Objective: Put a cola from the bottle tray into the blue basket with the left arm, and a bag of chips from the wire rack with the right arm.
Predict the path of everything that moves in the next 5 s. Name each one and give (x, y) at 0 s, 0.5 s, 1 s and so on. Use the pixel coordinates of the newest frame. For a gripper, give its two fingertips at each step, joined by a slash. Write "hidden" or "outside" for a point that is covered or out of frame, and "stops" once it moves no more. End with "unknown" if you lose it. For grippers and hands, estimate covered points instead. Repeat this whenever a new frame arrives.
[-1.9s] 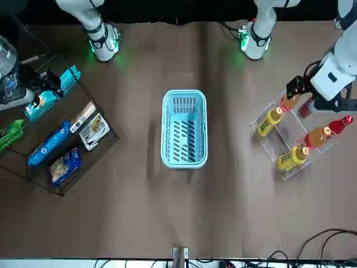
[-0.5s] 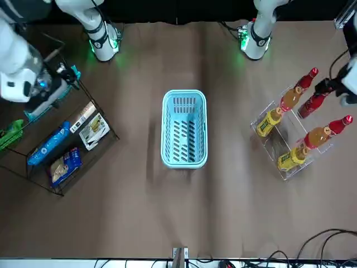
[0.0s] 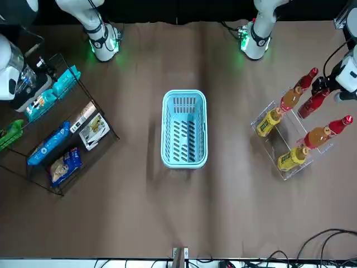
red cola bottle: (313, 104) (313, 104) (313, 104) (318, 98) (331, 88) (315, 89) (279, 95) (241, 106) (207, 122) (195, 125) (189, 123)
teal bag of chips: (40, 105) (40, 105) (40, 105) (40, 106) (38, 107) (36, 104) (35, 100) (37, 96) (56, 93) (79, 92) (106, 91)
left gripper: (55, 82)/(52, 71) (44, 88)/(49, 79) (41, 100)/(49, 91) (41, 105)/(48, 96) (39, 105)/(46, 97) (38, 101)/(44, 94) (37, 97)/(43, 89) (40, 92)/(46, 85) (58, 88)/(63, 80) (83, 88)/(86, 81) (112, 88)/(114, 81)
right gripper: (314, 87)/(324, 95) (317, 90)/(323, 95) (318, 90)/(323, 95) (325, 84)/(330, 89) (339, 73)/(345, 78) (322, 73)/(328, 79) (284, 81)/(289, 87) (244, 93)/(248, 99) (209, 108)/(214, 113) (193, 113)/(200, 117) (185, 115)/(192, 118)

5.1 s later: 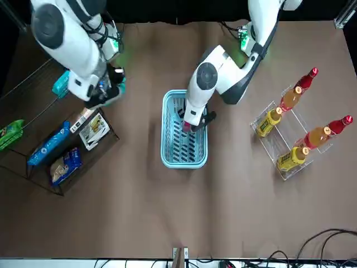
teal bag of chips: (114, 90) (138, 98) (149, 104) (151, 106) (162, 115) (175, 123) (179, 128) (182, 136) (184, 142) (181, 149) (181, 149)
left gripper: (119, 88)/(121, 80) (144, 97)/(146, 89) (154, 105)/(156, 97) (156, 107)/(158, 99) (168, 115)/(170, 107) (179, 123)/(182, 115) (183, 127)/(186, 120) (185, 134)/(190, 127) (186, 140)/(192, 132) (172, 132)/(175, 121) (127, 106)/(126, 93)
right gripper: (183, 114)/(190, 117) (183, 116)/(190, 119) (181, 117)/(192, 121) (194, 120)/(196, 129) (234, 117)/(238, 124) (257, 105)/(259, 114) (266, 100)/(269, 110) (279, 97)/(282, 107) (285, 89)/(287, 99) stops

